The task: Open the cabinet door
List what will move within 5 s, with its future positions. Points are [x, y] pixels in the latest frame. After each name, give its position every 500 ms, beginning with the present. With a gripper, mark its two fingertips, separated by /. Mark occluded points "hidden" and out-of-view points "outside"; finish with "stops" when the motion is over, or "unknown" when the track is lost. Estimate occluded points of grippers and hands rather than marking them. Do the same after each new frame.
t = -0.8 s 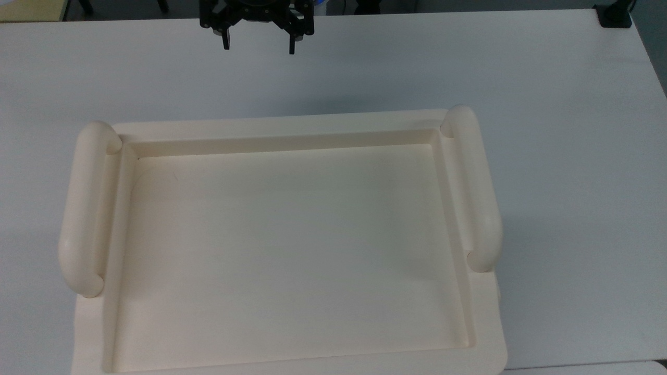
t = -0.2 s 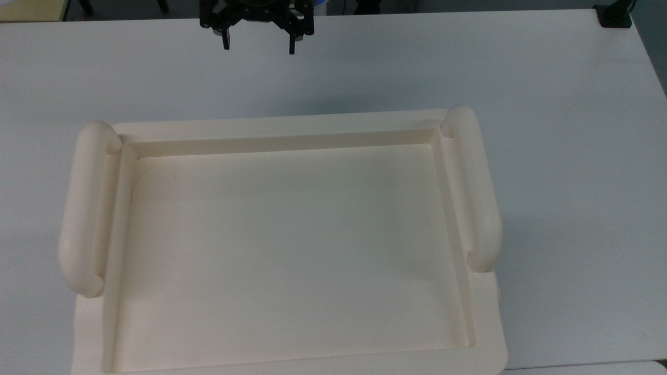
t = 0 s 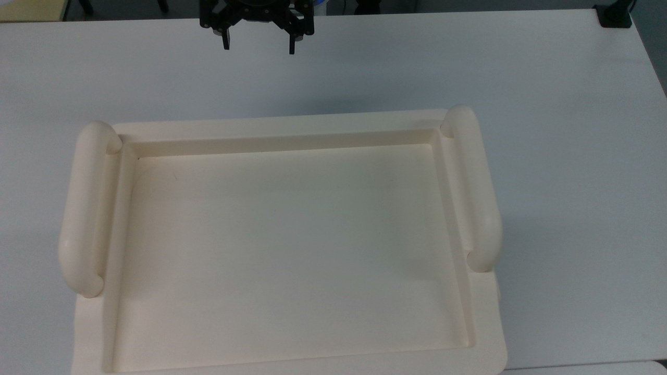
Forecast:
cream cabinet door: hidden hidden hidden hidden hidden hidden hidden hidden [275, 132] [255, 115] [238, 103]
gripper: [232, 47]/[290, 51] [232, 47]/[290, 51] [233, 64]/[293, 67] [279, 103]/[343, 100] [329, 122]/[400, 120] [348, 159]/[405, 158] [376, 162]/[393, 161] [376, 143]/[387, 143] [315, 85]/[358, 88] outside outside

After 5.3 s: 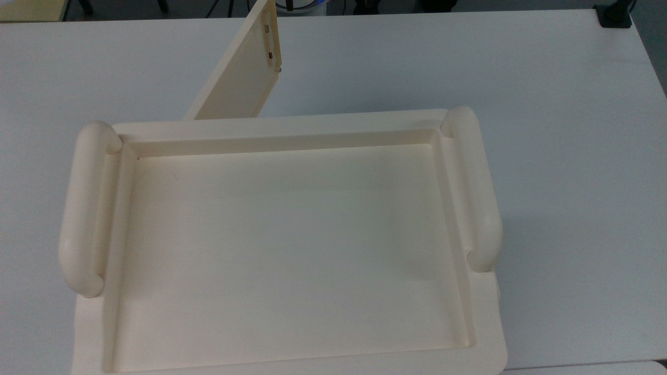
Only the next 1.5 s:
cream cabinet door: [230, 100] [204, 94] [146, 98] [168, 92]
gripper: [293, 10]/[365, 6] [241, 30]/[308, 30] [237, 37]/[299, 38] [242, 52]/[300, 54]

